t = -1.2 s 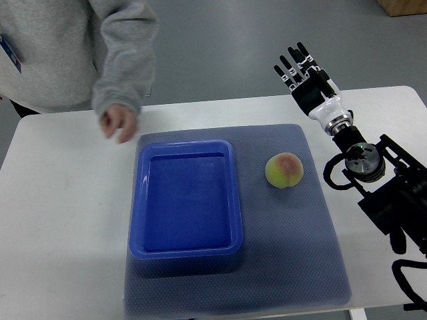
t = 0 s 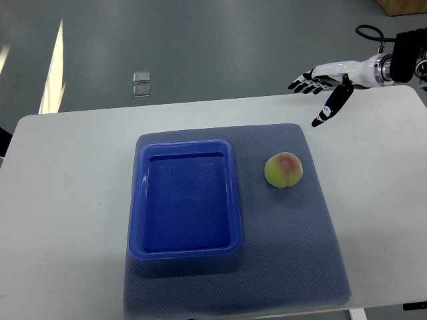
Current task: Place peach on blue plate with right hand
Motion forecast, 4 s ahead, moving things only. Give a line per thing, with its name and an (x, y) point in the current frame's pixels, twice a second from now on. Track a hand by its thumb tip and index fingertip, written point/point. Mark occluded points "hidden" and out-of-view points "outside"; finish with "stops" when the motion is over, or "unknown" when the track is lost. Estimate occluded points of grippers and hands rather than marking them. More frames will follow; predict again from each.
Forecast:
yellow-red peach: (284, 170) (284, 170) (284, 170) (290, 136) (301, 80) (272, 99) (234, 138) (196, 177) (188, 185)
black and white robot hand: (314, 125)/(290, 88) (302, 155)/(275, 121) (292, 179)/(266, 146) (294, 151)/(268, 119) (304, 96)/(279, 66) (276, 116)/(250, 85) (239, 154)/(211, 123) (202, 193)/(172, 160) (242, 99)/(213, 83)

